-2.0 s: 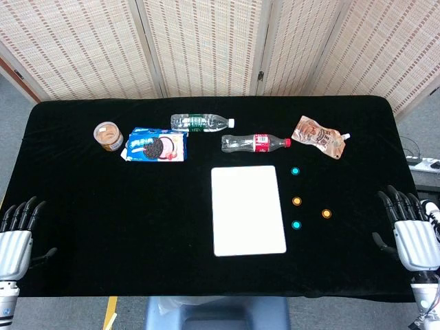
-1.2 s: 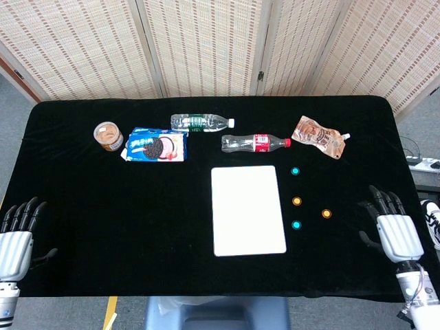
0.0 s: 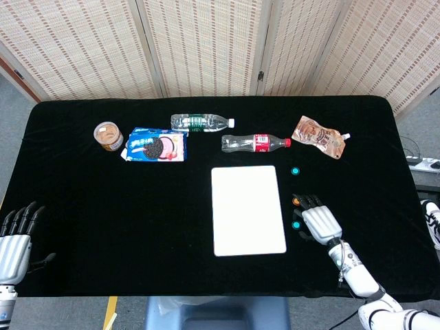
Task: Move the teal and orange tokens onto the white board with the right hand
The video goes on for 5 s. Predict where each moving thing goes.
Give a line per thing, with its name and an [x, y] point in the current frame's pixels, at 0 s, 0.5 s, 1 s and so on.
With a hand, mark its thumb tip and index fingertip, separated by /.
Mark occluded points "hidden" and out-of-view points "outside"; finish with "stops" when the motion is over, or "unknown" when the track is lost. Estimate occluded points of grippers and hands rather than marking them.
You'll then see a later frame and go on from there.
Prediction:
teal token: [296, 225] [296, 225] [297, 225] [267, 228] [246, 232] [241, 234] stops
right hand: [300, 232]/[294, 219] [297, 230]/[292, 219] [298, 230]/[294, 220] [268, 234]/[262, 223] [249, 238]/[235, 218] [264, 217]/[249, 191] [292, 186]/[286, 167] [296, 180]/[292, 166] [296, 177]/[293, 166] [296, 176]/[294, 166] [289, 180]/[285, 170]

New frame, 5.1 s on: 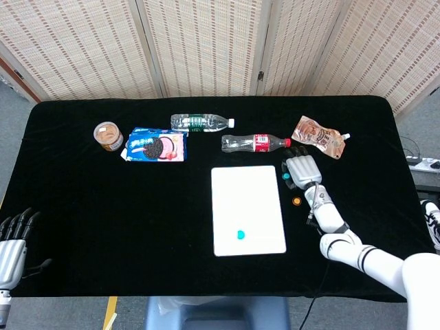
teal token: [286, 176] [274, 214] [261, 234] [255, 233] stops
orange token: [297, 201] hidden [297, 201] [297, 201] [297, 201] hidden [297, 201] [297, 201] [297, 201] [291, 201] [263, 203]
right hand: [287, 181]/[283, 171] [276, 219]/[269, 209] [264, 239]/[255, 229] [258, 238]/[248, 228] [262, 230]/[251, 218] [281, 215]/[271, 200] [305, 206]/[298, 190] [300, 207]/[295, 195] [300, 207]/[295, 196] [294, 206]/[289, 196] [266, 208]/[260, 199]

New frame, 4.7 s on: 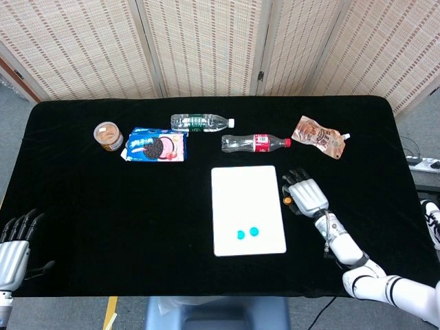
orange token: [287, 201] [246, 205] [240, 206] [236, 206] stops
orange token: hidden [327, 214] [327, 214] [327, 214] [327, 214] [327, 214] [327, 214] [326, 214] [327, 210] [297, 203] [252, 204]
right hand: [289, 206]/[285, 195] [250, 210]/[243, 201] [251, 206]/[240, 189] [265, 199]/[252, 177] [322, 214]/[316, 195] [333, 222]/[328, 206] [328, 220]/[325, 208] [327, 219]/[324, 208] [328, 216]/[324, 204] [298, 209]/[293, 198] [255, 210]/[247, 201]

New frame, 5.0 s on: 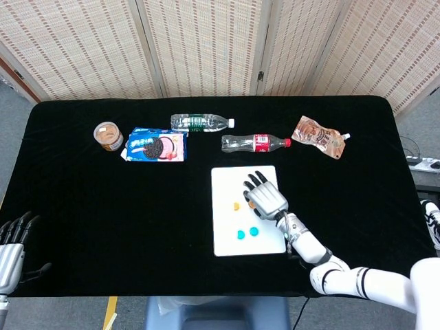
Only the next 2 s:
left hand: [51, 264]/[39, 217] [52, 264]/[40, 217] [54, 261]/[43, 213] [57, 258]/[46, 210] [59, 256]/[48, 208]
right hand: [255, 210]/[247, 201] [252, 210]/[245, 201] [280, 208]/[274, 189] [309, 207]/[304, 178] [331, 206]/[328, 169]

